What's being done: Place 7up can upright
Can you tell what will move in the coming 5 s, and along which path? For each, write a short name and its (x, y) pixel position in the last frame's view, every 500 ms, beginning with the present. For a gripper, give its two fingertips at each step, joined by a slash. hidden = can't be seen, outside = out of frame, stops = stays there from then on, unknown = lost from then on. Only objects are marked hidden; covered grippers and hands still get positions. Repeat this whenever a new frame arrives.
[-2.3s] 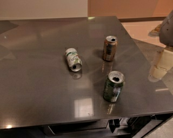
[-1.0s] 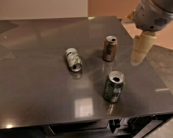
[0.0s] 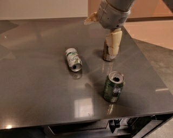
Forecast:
robot gripper: (84, 23)/(112, 58) (76, 30)/(109, 58) (67, 38)/(107, 58) (65, 41)/(106, 58) (64, 43)/(106, 58) (58, 46)/(100, 54) (53, 50)/(94, 51) (53, 54)/(92, 51) (54, 58)/(91, 53) (56, 62)/(90, 57) (62, 65)/(86, 60)

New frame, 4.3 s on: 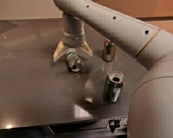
white 7up can: (73, 60) (74, 60) (74, 60) (72, 59) (68, 58) (63, 56) (61, 56) (61, 56) (58, 54) (55, 50) (52, 49)
robot gripper: (54, 61)/(92, 56) (60, 64)/(87, 59) (66, 66)/(82, 63) (64, 66)/(80, 63) (60, 65)/(77, 63) (52, 61)/(71, 63) (50, 59)/(69, 64) (49, 58)/(69, 65) (47, 54)/(66, 63) (44, 48)/(62, 60) (43, 44)/(58, 59)

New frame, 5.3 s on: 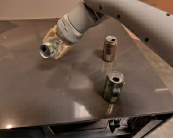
white 7up can: (51, 49) (51, 49) (52, 49) (52, 48) (52, 46) (51, 45) (50, 46) (49, 48) (47, 53) (47, 58) (47, 63)
robot gripper: (43, 42)/(55, 59) (45, 42)/(53, 59) (46, 41)/(52, 59) (47, 40)/(52, 58) (48, 38)/(53, 56) (48, 36)/(52, 55) (46, 35)/(50, 54) (45, 36)/(48, 56) (45, 40)/(46, 60) (45, 45)/(45, 65) (45, 50)/(44, 69)

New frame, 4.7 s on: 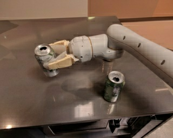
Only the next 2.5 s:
white 7up can: (47, 60) (46, 65) (46, 70) (46, 74) (47, 76) (47, 78)
robot gripper: (45, 46)/(45, 66) (45, 51)/(44, 71) (45, 56)/(43, 75) (45, 61)/(42, 79) (46, 63)/(44, 81) (47, 65)/(44, 82)

